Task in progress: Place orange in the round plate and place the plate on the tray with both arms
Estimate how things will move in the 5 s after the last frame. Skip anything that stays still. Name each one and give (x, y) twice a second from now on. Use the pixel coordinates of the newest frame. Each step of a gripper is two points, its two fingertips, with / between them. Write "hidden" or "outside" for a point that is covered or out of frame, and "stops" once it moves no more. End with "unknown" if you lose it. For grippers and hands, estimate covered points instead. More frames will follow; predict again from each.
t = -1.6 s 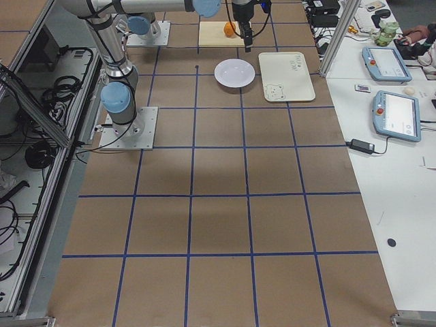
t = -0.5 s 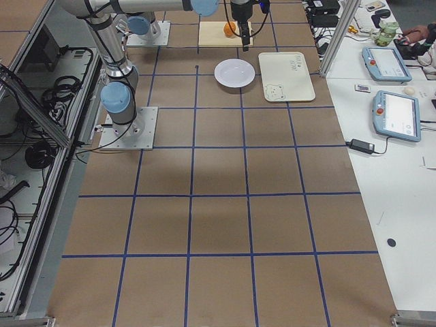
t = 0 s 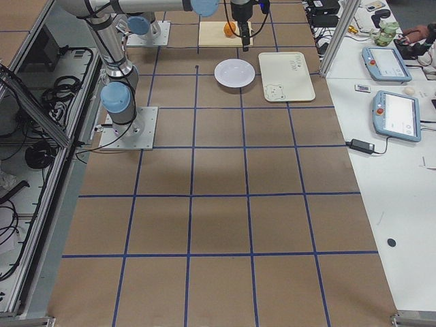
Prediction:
orange: (230, 29) (230, 29) (230, 29) (230, 29) (230, 29) (232, 30) (234, 32) (234, 42) (231, 61) (230, 66) (229, 71)
robot's left gripper: outside outside outside/(226, 5) (227, 13)/(225, 22) (228, 22)/(226, 31) (229, 24)/(227, 31) (233, 23)/(233, 29) (229, 38)/(229, 44) (227, 57)/(227, 63) (227, 65)/(228, 71) (234, 53)/(236, 60)

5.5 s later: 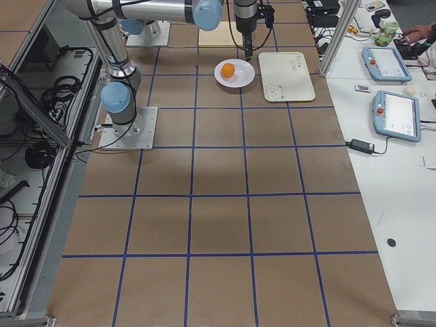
round white plate: (234, 73) (234, 73) (234, 73) (234, 73) (234, 73) (234, 73) (234, 73) (235, 73) (236, 73) (237, 72) (247, 69)
robot's left gripper: (240, 21)/(242, 28) outside/(235, 2) outside outside stops
robot's right gripper: (247, 45)/(249, 60) (252, 60)/(253, 75) (244, 68)/(243, 85) (238, 72)/(236, 88) (236, 75)/(235, 91) (234, 77)/(233, 93) (233, 77)/(232, 92) (232, 81)/(231, 89) (232, 83)/(232, 88) (233, 84)/(233, 85) (240, 80)/(239, 82)

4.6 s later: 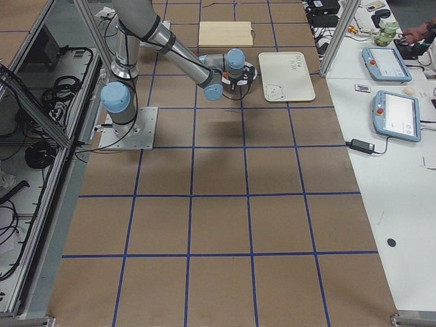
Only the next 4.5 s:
orange: (230, 70) hidden hidden hidden hidden hidden hidden (285, 72) stops
round white plate: (237, 72) (251, 67) (264, 63) (277, 61) (285, 68) (289, 74) stops
robot's right gripper: (234, 83)/(234, 85) (242, 79)/(242, 80) (255, 70)/(255, 72) (283, 70)/(283, 71) (286, 77)/(285, 78) (285, 79)/(283, 82) (295, 87)/(293, 95) (292, 76)/(292, 90) (265, 46)/(266, 58) (250, 37)/(254, 49)

